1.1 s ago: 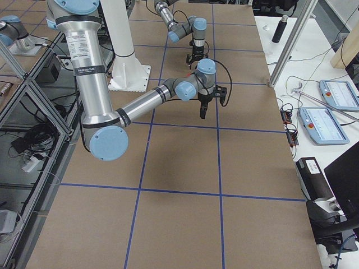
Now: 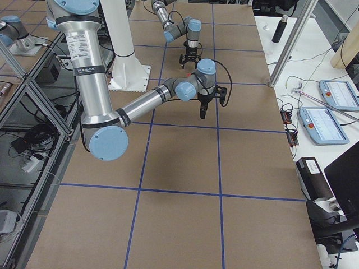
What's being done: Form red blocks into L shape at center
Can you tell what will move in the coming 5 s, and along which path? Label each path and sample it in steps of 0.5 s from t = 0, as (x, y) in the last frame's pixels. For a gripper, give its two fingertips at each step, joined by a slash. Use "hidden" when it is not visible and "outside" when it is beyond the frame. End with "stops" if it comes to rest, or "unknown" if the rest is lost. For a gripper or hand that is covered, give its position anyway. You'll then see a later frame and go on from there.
robot's left gripper: (183, 68)/(194, 69) (183, 69)/(194, 69) (183, 69)/(194, 69) (183, 69)/(195, 69) (183, 65)/(195, 66) (183, 47)/(193, 49) (189, 27)/(195, 30) (197, 11)/(199, 15) (198, 2)/(199, 6) outside outside
robot's right gripper: (206, 105)/(203, 118) (206, 106)/(203, 118) (206, 106)/(203, 118) (206, 106)/(203, 118) (206, 106)/(203, 118) (208, 109)/(206, 122) (210, 119)/(210, 133) (214, 137)/(215, 153) (212, 152)/(213, 169) (210, 157)/(212, 175) (211, 155)/(213, 172)

